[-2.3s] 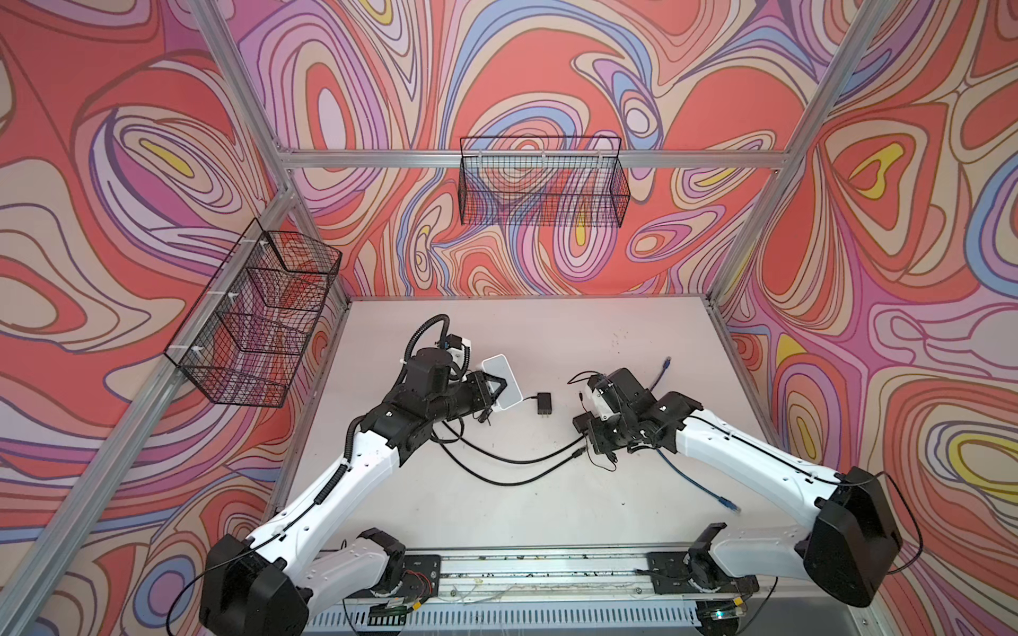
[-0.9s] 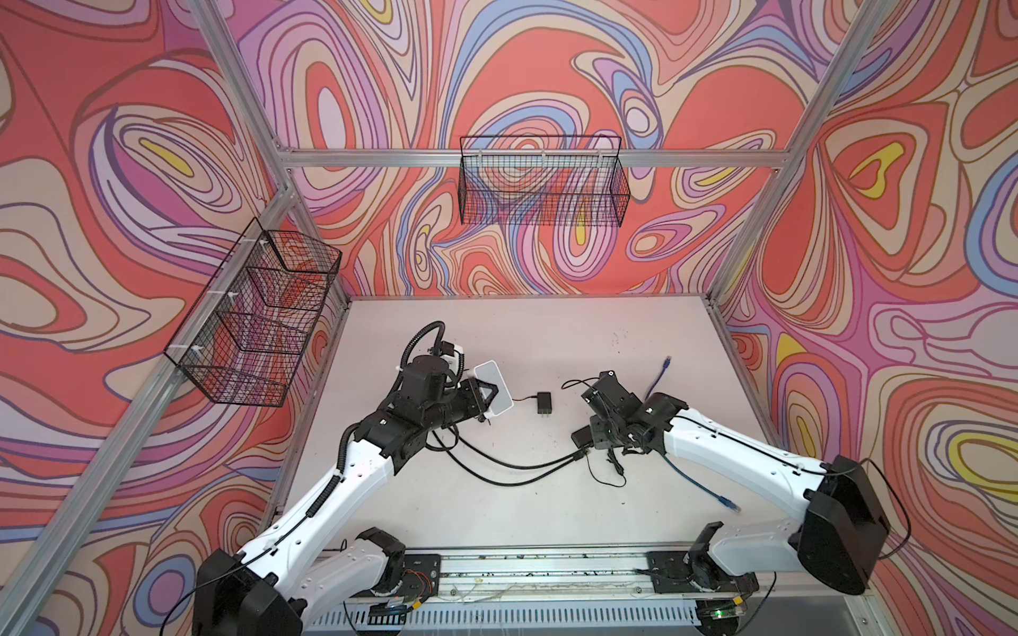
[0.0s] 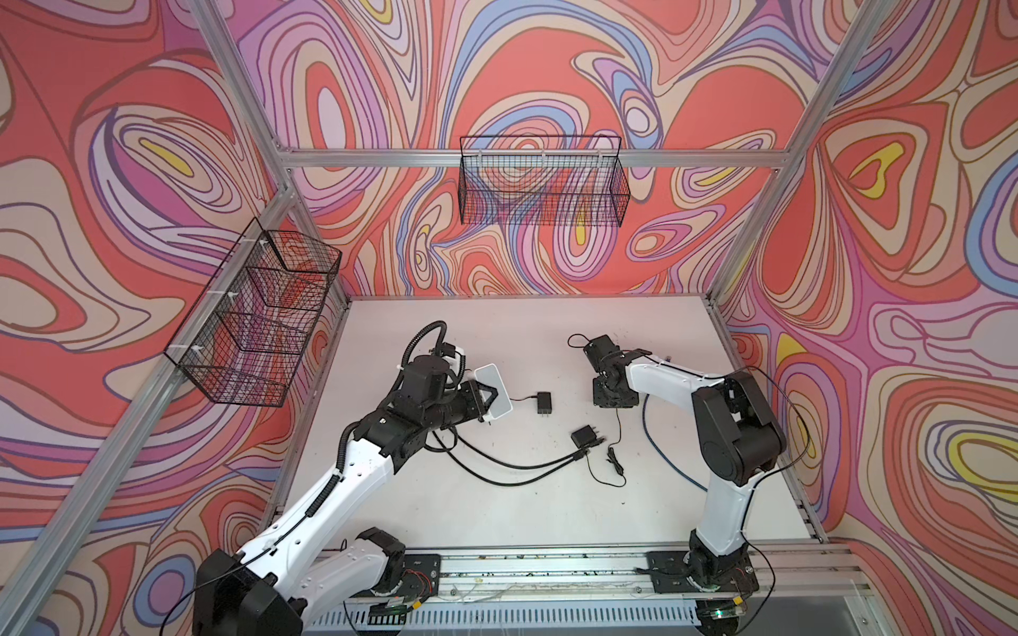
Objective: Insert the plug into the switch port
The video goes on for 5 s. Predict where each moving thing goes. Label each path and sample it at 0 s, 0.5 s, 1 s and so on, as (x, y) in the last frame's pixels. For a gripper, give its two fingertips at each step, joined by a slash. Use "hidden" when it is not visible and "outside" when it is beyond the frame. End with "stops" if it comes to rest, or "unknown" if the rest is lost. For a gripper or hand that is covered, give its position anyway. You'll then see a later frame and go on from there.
white network switch: (491, 391) (491, 392) (491, 393) (491, 393) (491, 393) (495, 390) (504, 385) (512, 383) (519, 383) stops
thin black cable with plug: (609, 455) (609, 455) (609, 455) (609, 455) (609, 455) (607, 454) (601, 464) (596, 465) (592, 463) (584, 462) (582, 457)
robot's left gripper: (489, 395)/(496, 392) (488, 395)/(496, 392) (488, 395)/(496, 392) (488, 395)/(496, 392) (488, 395)/(495, 392) (491, 395)/(498, 392) (501, 386)/(508, 383) (514, 386)/(520, 383) (516, 387)/(522, 384) stops
robot's right gripper: (608, 401)/(619, 401) (614, 398)/(621, 399) (612, 398)/(619, 399) (614, 402)/(619, 402) (614, 402)/(614, 402) (594, 388)/(594, 388) (567, 418)/(568, 418) (545, 426)/(545, 425) (538, 426)/(539, 425) (539, 424)/(539, 424) (535, 417)/(535, 416)

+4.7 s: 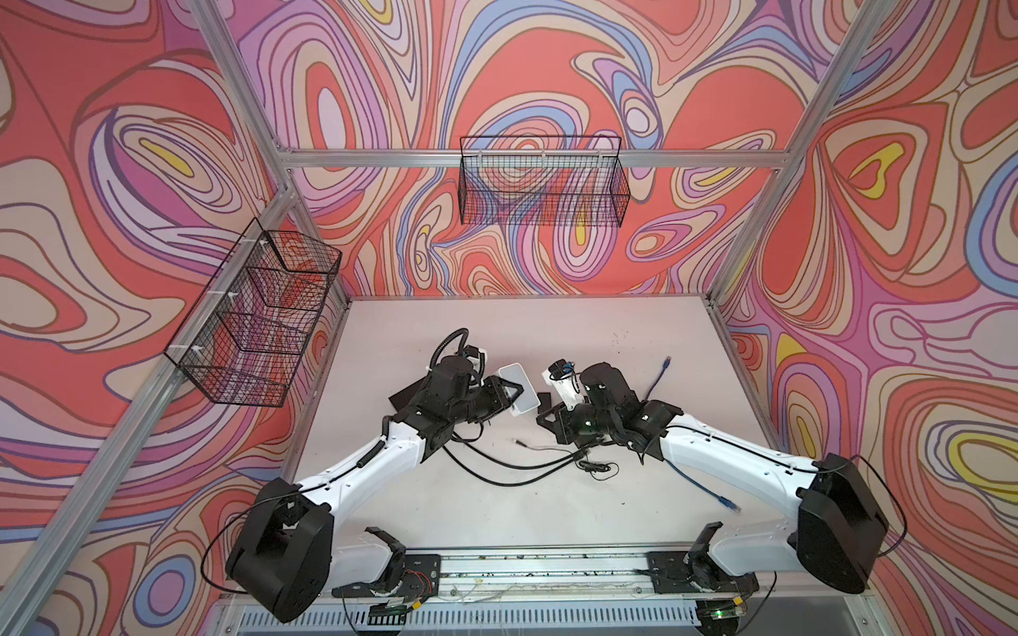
white network switch: (519, 388) (518, 392) (506, 399) (493, 401) stops
thin black cable with plug: (577, 461) (585, 453) (585, 453) (587, 455) (587, 455) (588, 453) (587, 449) (587, 448) (589, 448) (593, 446) (597, 445)
robot's left gripper: (517, 393)/(522, 389) (516, 395)/(522, 391) (504, 403)/(510, 399) (489, 404)/(495, 400) stops
robot's right gripper: (537, 421)/(537, 421) (538, 418)/(538, 418) (547, 440)/(557, 434) (538, 437)/(548, 430) (541, 432)/(541, 431) (553, 424)/(554, 424) (582, 469)/(583, 469) (581, 457)/(591, 454) (585, 452)/(596, 448) (590, 441)/(596, 440) (590, 437)/(590, 437)

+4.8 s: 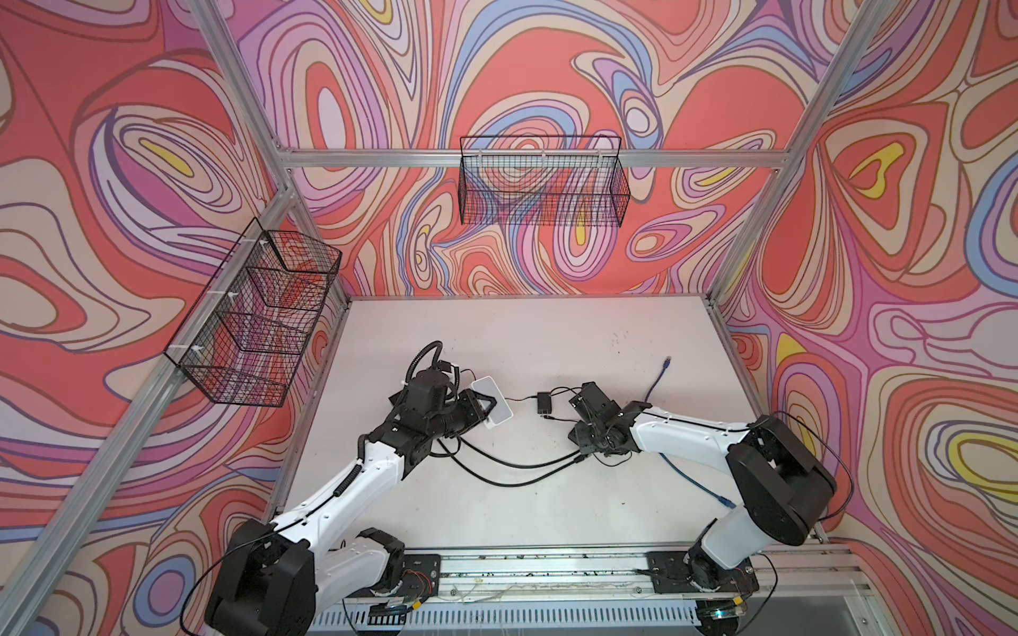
robot's right gripper: (591, 437)/(591, 437) (596, 430)/(596, 430) (619, 462)/(619, 462) (623, 481)/(625, 481) (613, 469)/(626, 470) (616, 468)/(622, 468) (618, 462)/(618, 462) (599, 458)/(609, 458) (565, 462)/(572, 458) (556, 478)/(562, 472) (553, 481)/(560, 475)

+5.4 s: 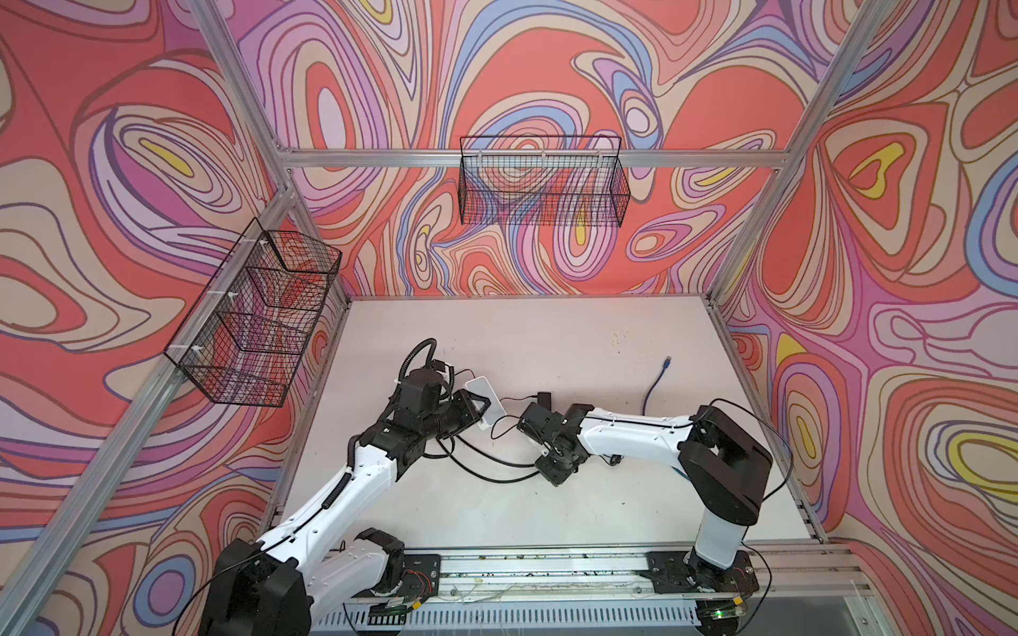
robot's right gripper: (554, 473)/(559, 468) (551, 460)/(556, 455) stops

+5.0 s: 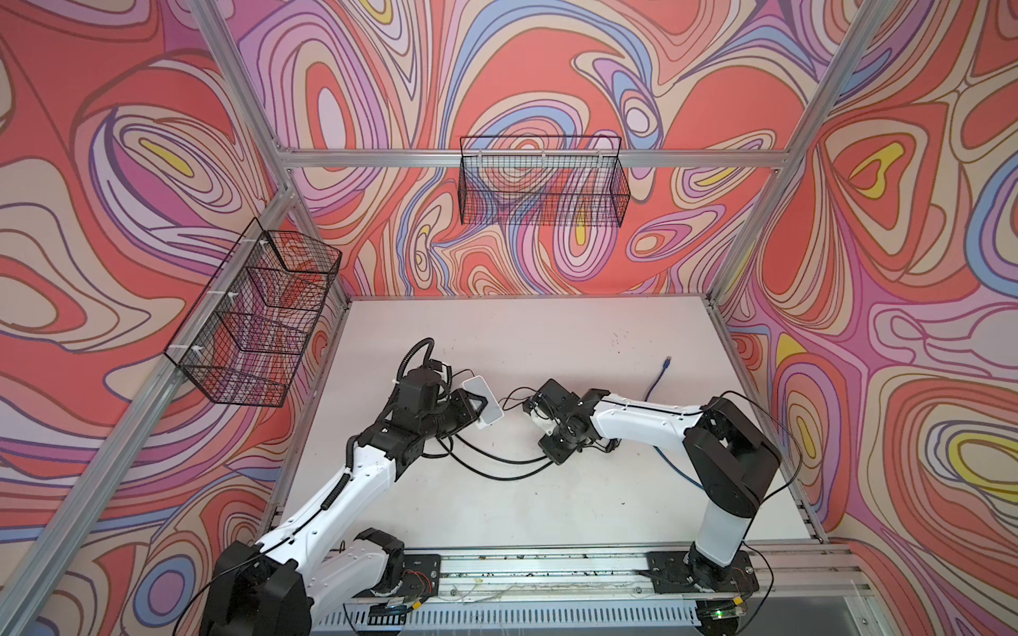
white network switch: (482, 402) (482, 402) (480, 401) (479, 399) (484, 394) (495, 385) (505, 389) stops
robot's left gripper: (479, 405)/(485, 401) (479, 405)/(485, 400) (478, 404)/(484, 399) (477, 403)/(483, 399) (479, 402)/(485, 398) (493, 389)/(498, 384) (504, 392)/(509, 387) stops
robot's right gripper: (550, 452)/(553, 450) (550, 452)/(554, 449) (547, 452)/(552, 448) (547, 449)/(548, 448) (550, 433)/(550, 433) (542, 432)/(543, 432) (532, 427)/(533, 427) (527, 422)/(528, 422) stops

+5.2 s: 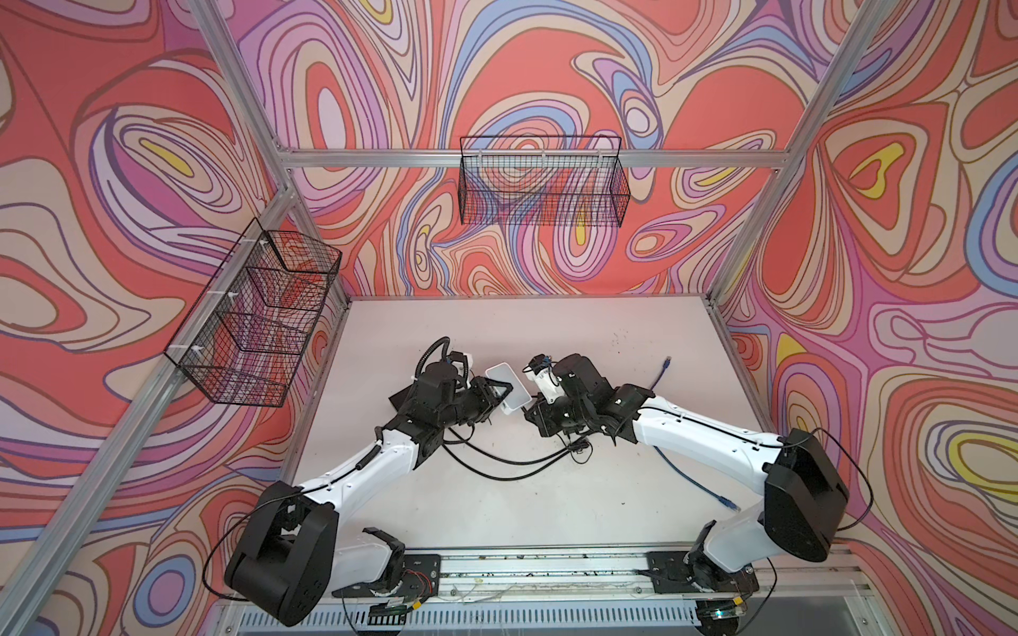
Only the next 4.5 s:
white network switch: (507, 388) (509, 388) (512, 386) (516, 400) (520, 414) (523, 426) (517, 426) (513, 426) stops
robot's left gripper: (508, 393)/(512, 388) (509, 395)/(514, 390) (511, 392)/(516, 388) (517, 411)/(523, 407) (525, 428)/(530, 421) (524, 432)/(536, 416) (505, 434)/(525, 411) (469, 443)/(494, 419) (456, 449)/(485, 427) (456, 441)/(488, 424)
robot's right gripper: (526, 415)/(527, 415) (526, 415)/(526, 415) (528, 412)/(528, 412) (547, 431)/(563, 424) (554, 438)/(575, 432) (534, 432)/(555, 425) (522, 429)/(546, 419) (509, 439)/(536, 425) (518, 439)/(540, 426) (516, 440)/(533, 418)

